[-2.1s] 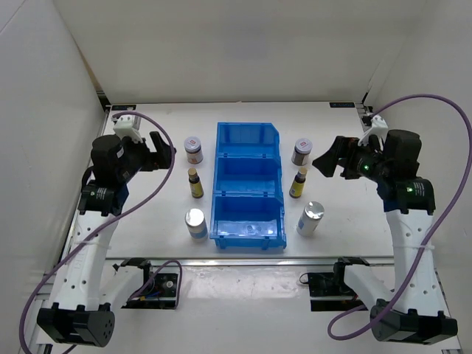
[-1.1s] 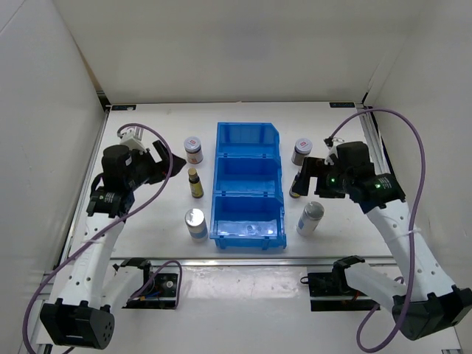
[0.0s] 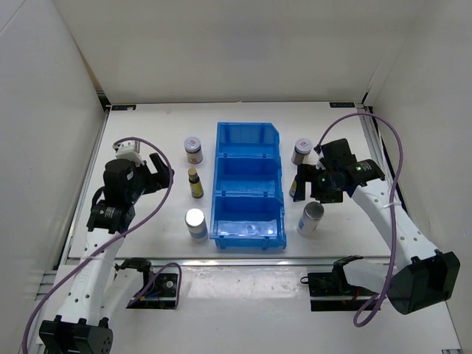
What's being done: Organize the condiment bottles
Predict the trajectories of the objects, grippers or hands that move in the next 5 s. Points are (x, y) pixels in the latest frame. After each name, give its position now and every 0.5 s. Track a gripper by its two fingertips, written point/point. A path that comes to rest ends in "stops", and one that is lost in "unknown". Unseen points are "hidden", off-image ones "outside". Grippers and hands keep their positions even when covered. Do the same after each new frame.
silver-capped shaker with blue label: (310, 218) (309, 220) (306, 211) (288, 199) (267, 210) (264, 211) stops
silver-capped shaker with blue label: (196, 223) (196, 223) (196, 223) (196, 223) (196, 223) (196, 223) (196, 223) (196, 223) (196, 223) (202, 215) (220, 195)
robot's left gripper: (149, 175)/(172, 170) (147, 179)/(171, 173) (146, 181)/(170, 175) (146, 181)/(170, 175) (146, 181)/(170, 175) (155, 183)/(178, 179) (172, 191)/(193, 188) (180, 213)/(202, 209) (182, 219)/(206, 216) (185, 210)/(204, 208) (209, 178)/(229, 178)
robot's right gripper: (295, 199)/(319, 201) (297, 215)/(321, 216) (305, 220)/(323, 221) (279, 196)/(298, 194) (257, 209)/(274, 207) (253, 207)/(277, 206) (262, 196)/(291, 195) (261, 203)/(289, 201) (261, 202)/(290, 200) (260, 202)/(288, 200) (267, 202)/(295, 202)

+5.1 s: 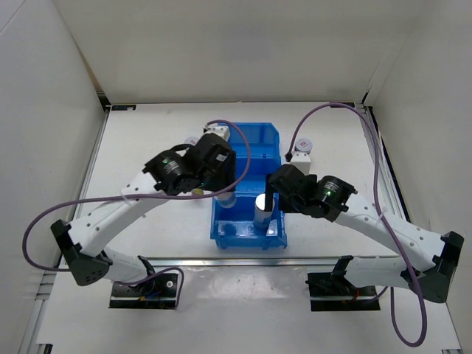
silver-capped shaker with blue label: (223, 191) (227, 204) (229, 212) stops
small yellow-label bottle: hidden hidden (298, 183) (298, 183) (298, 183) (299, 182) (291, 176) (275, 170) (267, 174) stops
robot's left gripper: (214, 181)/(234, 183) (220, 200)/(239, 203) (223, 197)/(248, 201) (179, 165)/(207, 164) (140, 175)/(168, 171) (141, 185)/(168, 182) (142, 182)/(168, 179) (142, 182)/(168, 179) (151, 182)/(177, 180) (162, 183)/(187, 181) (178, 172)/(202, 173)
robot's right gripper: (268, 202)/(296, 202) (276, 197)/(305, 199) (295, 181)/(325, 180) (294, 175)/(316, 174) (296, 173)/(311, 173) (298, 170)/(305, 170) (300, 153)/(308, 153) (271, 162)/(279, 160) (265, 164)/(272, 163) (258, 165)/(278, 164) (267, 153)/(292, 154)

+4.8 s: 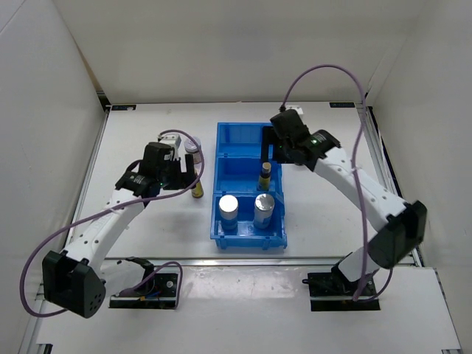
small yellow-label bottle: (195, 183) (195, 183) (194, 174) (223, 148) (229, 177) stops
robot's left gripper: (172, 180)/(196, 180) (182, 172)/(201, 173) (188, 161)/(197, 162) (215, 132)/(225, 134) (229, 165)/(237, 168) (225, 164)/(239, 168) (219, 160)/(243, 166) (171, 127)/(199, 127) (137, 177)/(164, 174) (137, 171)/(163, 166) (138, 171)/(164, 166)
robot's right gripper: (265, 156)/(290, 156) (267, 159)/(292, 159) (269, 159)/(294, 160) (276, 157)/(302, 159) (286, 156)/(313, 161) (286, 162)/(311, 167) (286, 163)/(312, 169) (287, 159)/(314, 162) (294, 142)/(319, 144) (295, 147)/(318, 149) (295, 154)/(310, 155)

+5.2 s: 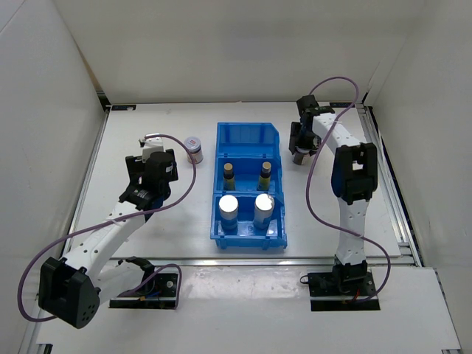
short white-lidded spice jar: (302, 151) (305, 148) (286, 123) (269, 134) (265, 143) (265, 143) (265, 143) (265, 143) (265, 143) (263, 143) (260, 142)
short white-lidded spice jar: (193, 150) (193, 150) (193, 150) (193, 150) (193, 150) (193, 150) (194, 150) (194, 151) (214, 123) (227, 129) (233, 141)
robot's left gripper: (138, 171)/(164, 166) (138, 171)/(164, 166) (138, 171)/(164, 166) (138, 171)/(164, 166) (139, 170)/(165, 166) (151, 151)/(177, 148) (183, 136)/(205, 136) (186, 148)/(202, 146) (200, 117)/(217, 118) (224, 124)/(240, 126) (225, 138)/(243, 141)
robot's right gripper: (295, 153)/(310, 155) (297, 151)/(313, 152) (279, 122)/(296, 122) (258, 145)/(273, 143) (255, 148)/(272, 146) (263, 130)/(287, 127) (276, 125)/(301, 123) (278, 128)/(302, 127) (296, 123)/(322, 125) (300, 128)/(325, 131) (299, 129)/(324, 133)

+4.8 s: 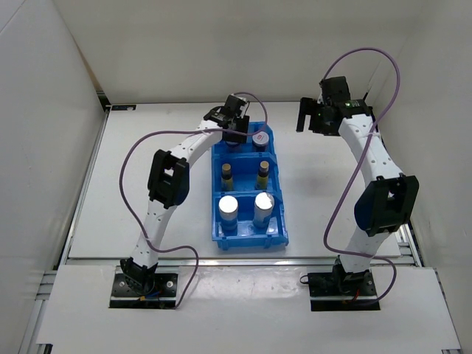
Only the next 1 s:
robot's left gripper: (226, 139)/(241, 141) (224, 126)/(246, 129) (163, 122)/(193, 125)
robot's right gripper: (299, 130)/(324, 133) (303, 130)/(328, 133) (322, 139)/(348, 145)

